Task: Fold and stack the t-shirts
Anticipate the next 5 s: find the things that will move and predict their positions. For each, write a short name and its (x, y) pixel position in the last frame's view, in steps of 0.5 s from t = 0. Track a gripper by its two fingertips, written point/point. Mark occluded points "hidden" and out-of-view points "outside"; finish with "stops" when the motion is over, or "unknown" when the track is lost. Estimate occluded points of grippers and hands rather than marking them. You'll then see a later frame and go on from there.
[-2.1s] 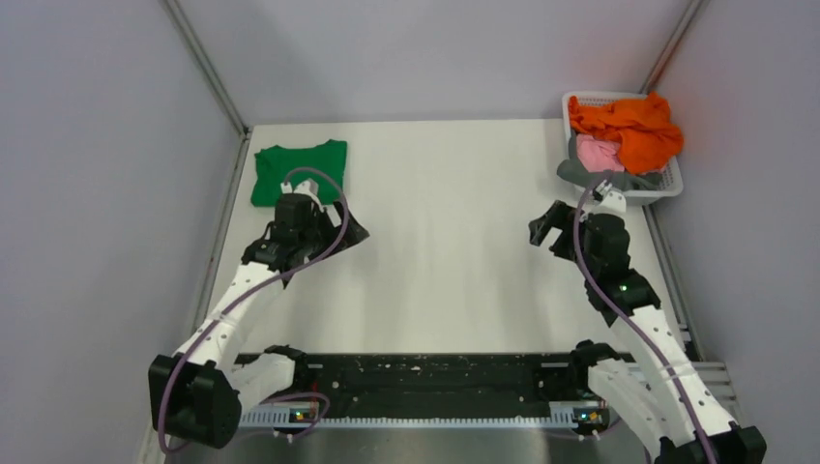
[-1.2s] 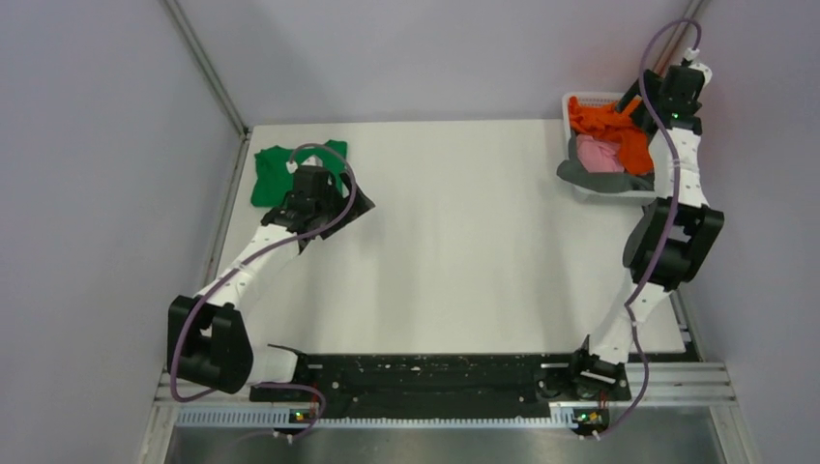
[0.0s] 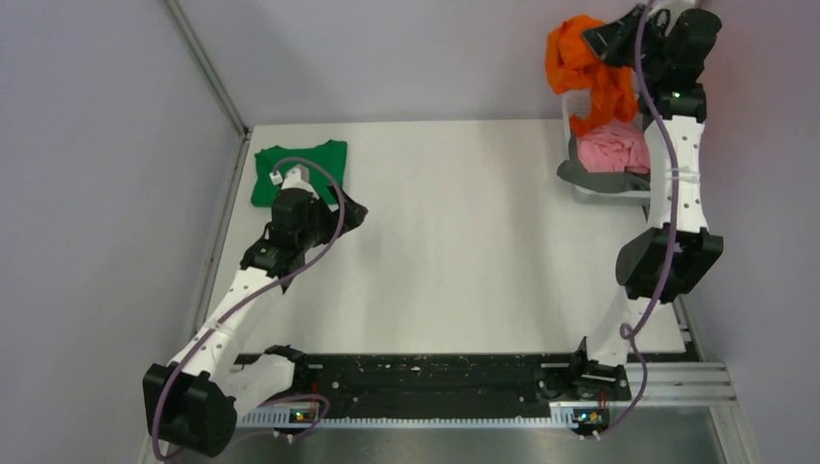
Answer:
orange t-shirt: (592, 73) (447, 164) (442, 201) (446, 222) (449, 237) (449, 221) (441, 209) (440, 218) (440, 228) (441, 241) (443, 247)
robot's left gripper: (336, 224)/(365, 209) (315, 217)/(346, 201) (317, 242)/(347, 223) (361, 284)/(384, 274) (385, 275)/(385, 275) (373, 229)/(373, 229) (317, 145)/(317, 145) (231, 144)/(231, 144) (282, 106)/(282, 106) (315, 173)/(340, 157) (332, 169)/(361, 151)
robot's right gripper: (581, 34)/(582, 34) (460, 103)/(460, 102) (508, 196)/(530, 202) (469, 225)/(499, 219) (458, 247)/(471, 244) (500, 205)/(500, 205) (578, 137)/(578, 137) (645, 114)/(646, 114) (600, 97)/(600, 97) (509, 146)/(526, 145) (496, 151)/(530, 150)

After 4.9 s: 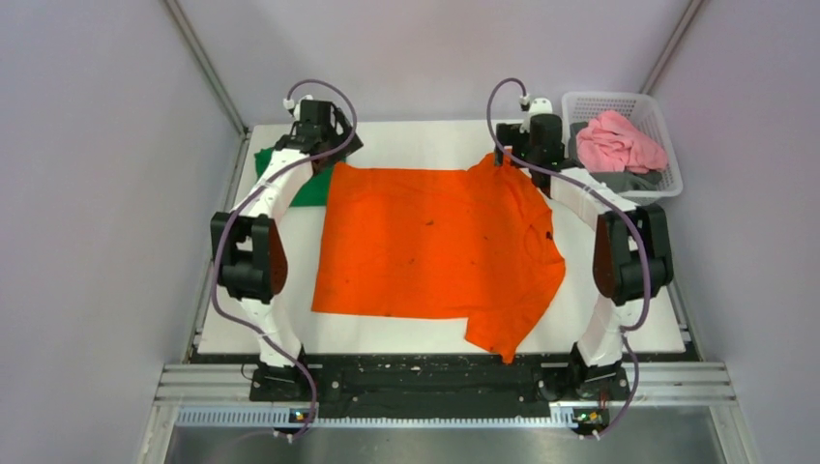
orange t-shirt: (443, 247) (443, 247) (443, 255) (443, 256) (443, 252) (445, 245) (448, 238) (451, 232) stops
robot's left gripper: (330, 164)/(358, 146) (353, 215)/(382, 200) (350, 236)/(379, 221) (350, 223)/(379, 207) (358, 207)/(387, 194) (368, 183)/(395, 170) (359, 185)/(388, 172) (311, 277)/(344, 262) (321, 274)/(353, 257) stops
robot's right gripper: (497, 151)/(530, 149) (495, 187)/(526, 191) (509, 220)/(540, 229) (494, 175)/(523, 183) (488, 151)/(516, 158) (496, 128)/(524, 136) (498, 116)/(530, 117) (503, 230)/(538, 237) (532, 284)/(556, 295) (540, 298)/(540, 298) (512, 261)/(514, 261)

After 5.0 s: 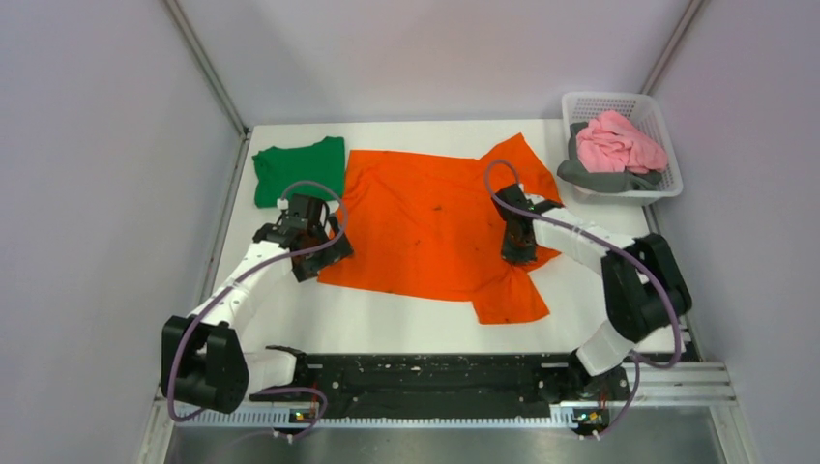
orange t-shirt: (450, 229) (450, 229) (450, 229) (450, 229) (452, 232) (454, 238) (452, 248) (452, 237) (452, 225) stops
robot's left gripper: (318, 273)/(350, 256) (323, 269)/(355, 253) (310, 278)/(340, 258) (309, 297)/(328, 279) (325, 288)/(328, 285) (325, 295)/(325, 295) (326, 311)/(326, 311) (334, 260)/(334, 260) (331, 238)/(331, 238) (328, 228)/(328, 228) (319, 237)/(341, 215)
robot's right gripper: (513, 261)/(515, 262) (509, 262)/(545, 273) (538, 309)/(556, 320) (543, 312)/(544, 312) (547, 325)/(547, 325) (543, 341)/(543, 341) (538, 336)/(538, 336) (531, 275)/(531, 275) (538, 237)/(538, 237) (542, 216)/(542, 216) (526, 195)/(552, 215)

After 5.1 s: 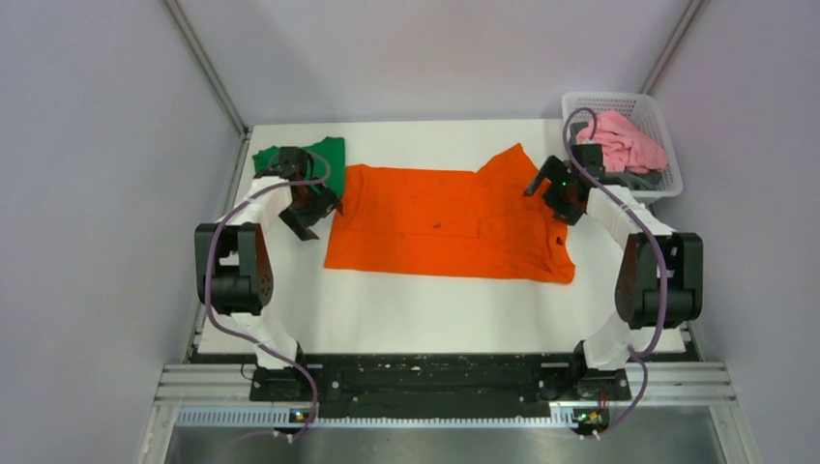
orange t-shirt: (454, 222) (456, 230) (459, 247) (465, 273) (465, 273) (465, 273) (465, 273) (463, 273) (459, 269) (455, 258) (452, 262)
robot's left gripper: (319, 236)/(342, 215) (346, 243)/(372, 227) (344, 284)/(372, 266) (331, 278)/(363, 260) (326, 206)/(350, 194) (337, 213)/(352, 206) (342, 225)/(352, 221) (346, 222)/(346, 222) (340, 222)/(340, 222) (336, 206)/(336, 206) (331, 226)/(331, 226)
robot's right gripper: (526, 194)/(553, 215) (489, 236)/(520, 248) (502, 263)/(533, 277) (512, 256)/(545, 270) (512, 224)/(546, 236) (521, 221)/(555, 233) (524, 221)/(558, 233) (513, 185)/(538, 192) (507, 187)/(517, 189) (509, 173)/(509, 173) (513, 194)/(513, 194)

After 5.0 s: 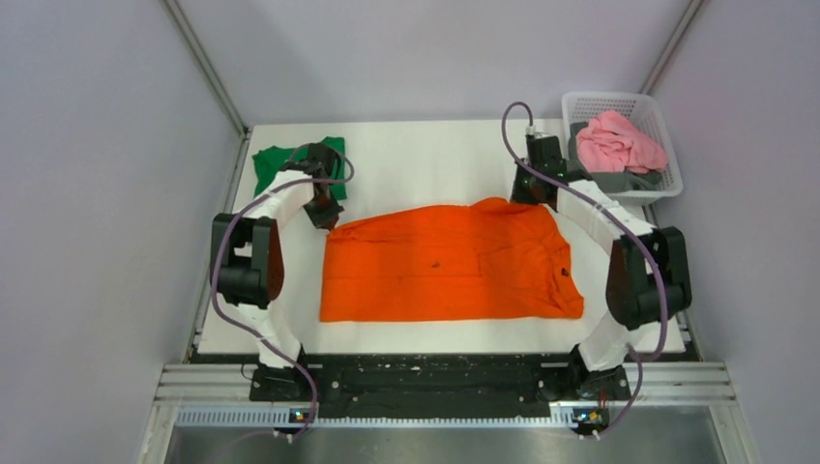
orange t-shirt: (452, 263) (451, 278) (451, 278) (449, 281) (446, 284) (444, 285) (441, 277) (433, 242) (434, 213) (440, 208) (441, 208)
robot's left gripper: (330, 228)/(330, 228) (327, 251)/(327, 251) (307, 267)/(335, 252) (346, 258)/(377, 242) (338, 278)/(369, 263) (335, 278)/(367, 264) (337, 281)/(369, 266) (361, 287)/(393, 273) (414, 277)/(447, 265) (428, 281)/(463, 273) (372, 285)/(405, 277)
robot's right gripper: (516, 197)/(516, 197) (537, 252)/(537, 252) (524, 270)/(558, 281) (486, 254)/(515, 262) (480, 293)/(509, 295) (479, 304)/(509, 303) (485, 266)/(516, 278) (459, 186)/(485, 196) (430, 145)/(453, 150) (428, 136)/(454, 137) (461, 187)/(493, 191)

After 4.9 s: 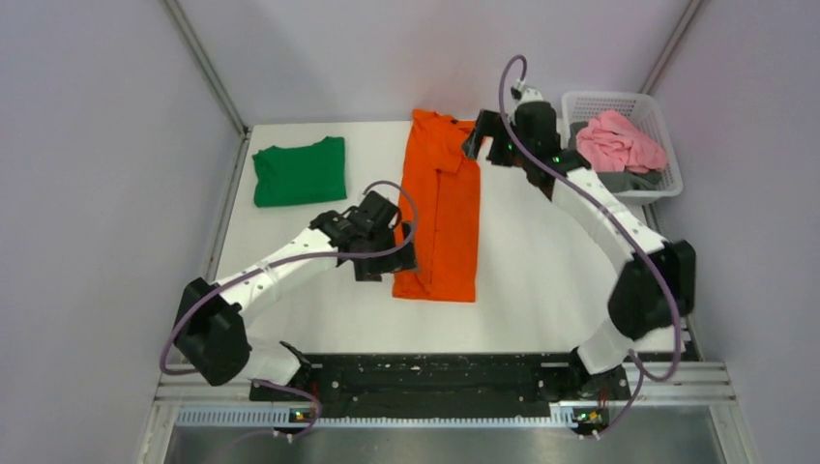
orange t-shirt: (441, 208) (441, 208) (441, 211) (440, 229) (440, 238) (441, 225) (443, 213) (443, 208) (442, 208) stops
robot's left gripper: (382, 279)/(418, 271) (388, 293)/(411, 287) (399, 294)/(400, 294) (399, 300)/(399, 300) (399, 336)/(399, 336) (411, 276)/(411, 276) (406, 227)/(406, 227) (407, 215)/(407, 215) (398, 204)/(420, 198) (375, 223)/(407, 213) (346, 281)/(378, 268)
robot's right gripper: (462, 148)/(495, 153) (472, 283)/(503, 289) (462, 291)/(480, 295) (468, 300)/(468, 300) (476, 342)/(476, 342) (474, 303)/(474, 303) (479, 243)/(479, 243) (475, 226)/(475, 226) (472, 207)/(485, 212) (443, 232)/(469, 234) (422, 213)/(449, 214)

